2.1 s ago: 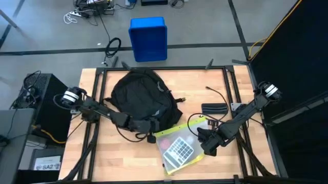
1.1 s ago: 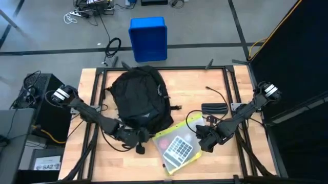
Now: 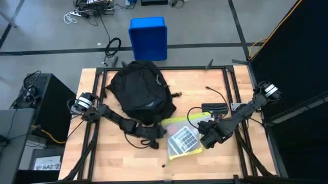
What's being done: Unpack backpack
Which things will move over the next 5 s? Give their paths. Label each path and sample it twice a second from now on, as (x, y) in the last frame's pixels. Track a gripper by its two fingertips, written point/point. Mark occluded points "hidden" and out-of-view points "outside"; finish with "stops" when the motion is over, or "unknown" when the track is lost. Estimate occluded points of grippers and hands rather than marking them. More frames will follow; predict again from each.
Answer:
grey calculator: (182, 141) (184, 140) (184, 139) (184, 139) (184, 138) (185, 137) (192, 140) (195, 137) (192, 136) (190, 136) (187, 136)
left gripper: (167, 130)/(167, 132) (168, 136)/(168, 139) (169, 135)/(168, 138) (170, 133)/(168, 138) (171, 132)/(168, 137) (172, 132)/(170, 134) (177, 135)/(176, 137) (177, 130)/(176, 132) (168, 126)/(167, 128) (165, 126)/(165, 128) (163, 126)/(162, 128)
right gripper: (198, 131)/(198, 123) (201, 129)/(200, 122) (199, 129)/(198, 121) (197, 129)/(195, 120) (194, 130)/(193, 121) (191, 134)/(191, 127) (188, 139)/(187, 133) (189, 136)/(189, 130) (187, 127)/(187, 124) (186, 125)/(186, 122) (186, 124)/(186, 121)

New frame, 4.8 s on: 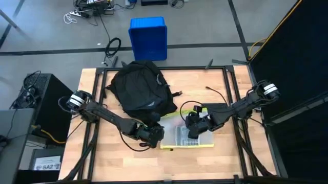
left gripper: (164, 126)/(163, 128) (161, 126)/(160, 128) (157, 130)/(156, 131) (155, 136)/(154, 139) (156, 141)/(155, 144) (159, 142)/(157, 147) (161, 142)/(159, 148) (164, 142)/(160, 148) (166, 141)/(162, 147) (169, 140)/(163, 145) (171, 137)/(167, 140)
right gripper: (186, 124)/(186, 121) (186, 124)/(186, 121) (186, 124)/(186, 121) (183, 127)/(183, 121) (180, 134)/(180, 127) (178, 145)/(178, 137) (177, 151)/(176, 143) (177, 150)/(176, 142) (176, 150)/(175, 142) (176, 150)/(175, 142) (175, 154)/(175, 146)

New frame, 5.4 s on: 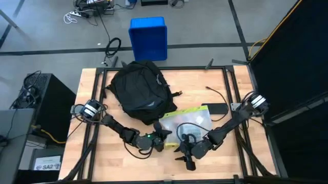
left gripper: (172, 132)/(171, 133) (173, 132)/(172, 134) (175, 132)/(174, 134) (176, 131)/(175, 133) (176, 131)/(175, 132) (176, 131)/(175, 132) (175, 132)/(174, 133) (170, 135)/(169, 136) (166, 137)/(165, 139) (166, 138)/(164, 143) (167, 142)/(165, 149)
right gripper: (175, 159)/(174, 151) (169, 150)/(170, 143) (167, 148)/(170, 142) (170, 152)/(172, 145) (169, 145)/(171, 140) (170, 143)/(172, 140) (173, 146)/(173, 144) (178, 148)/(179, 147) (181, 145)/(182, 144) (179, 142)/(179, 140) (178, 140)/(178, 139)

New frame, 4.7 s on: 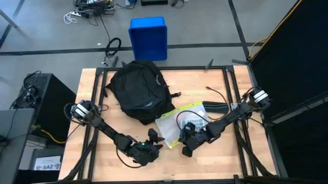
left gripper: (165, 139)/(163, 146) (169, 144)/(166, 151) (172, 145)/(170, 150) (174, 145)/(172, 149) (174, 145)/(173, 147) (171, 144)/(170, 146) (168, 144)/(167, 145) (165, 143)/(164, 145) stops
right gripper: (178, 141)/(178, 139) (177, 140)/(178, 139) (177, 140)/(178, 139) (177, 141)/(178, 139) (179, 143)/(179, 141) (186, 140)/(187, 139) (194, 137)/(194, 136) (198, 136)/(198, 135) (201, 136)/(202, 134) (194, 151)/(193, 142) (192, 149)/(191, 141)

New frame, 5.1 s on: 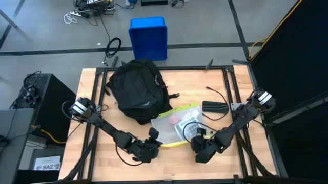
grey calculator: (188, 129) (188, 128) (188, 128) (188, 127) (189, 125) (188, 124) stops
right gripper: (192, 147)/(191, 140) (191, 144)/(187, 137) (186, 147)/(183, 140) (183, 143)/(182, 135) (184, 141)/(183, 134) (186, 139)/(185, 132) (187, 137)/(187, 130) (188, 135)/(188, 129) (189, 135)/(190, 128) (188, 141)/(189, 133) (188, 148)/(189, 140)

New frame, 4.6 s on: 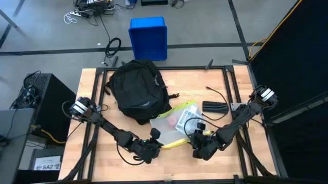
grey calculator: (188, 122) (189, 122) (188, 122) (188, 121) (188, 120) (189, 122) (191, 124) (192, 133) (194, 142) (191, 138) (190, 152)
right gripper: (188, 142)/(189, 134) (188, 149)/(189, 141) (188, 146)/(190, 138) (188, 140)/(190, 133) (188, 134)/(191, 127) (188, 132)/(190, 127) (188, 132)/(190, 128) (192, 138)/(193, 134) (195, 145)/(196, 141) (193, 141)/(194, 137) (193, 151)/(194, 147)

